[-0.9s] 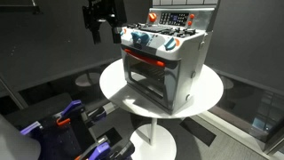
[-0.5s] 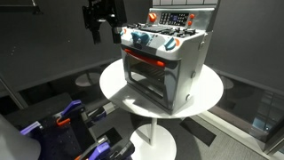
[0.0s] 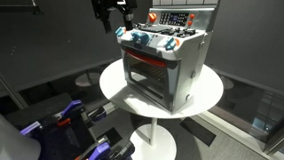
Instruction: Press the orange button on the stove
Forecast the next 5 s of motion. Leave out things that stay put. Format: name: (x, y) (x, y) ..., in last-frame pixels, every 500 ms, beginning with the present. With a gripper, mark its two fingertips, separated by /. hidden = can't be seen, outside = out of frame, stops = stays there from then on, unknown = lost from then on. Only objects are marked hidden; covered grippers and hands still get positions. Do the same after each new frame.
black robot gripper: (108, 32)/(130, 30) (132, 14)/(155, 9) (152, 10)/(174, 5) (172, 8)/(194, 3) (183, 11)/(205, 6) (188, 13)/(209, 10) (189, 15)/(210, 13) (190, 16)/(211, 15) (190, 17)/(211, 15) (184, 17)/(205, 15) (171, 16)/(190, 15)

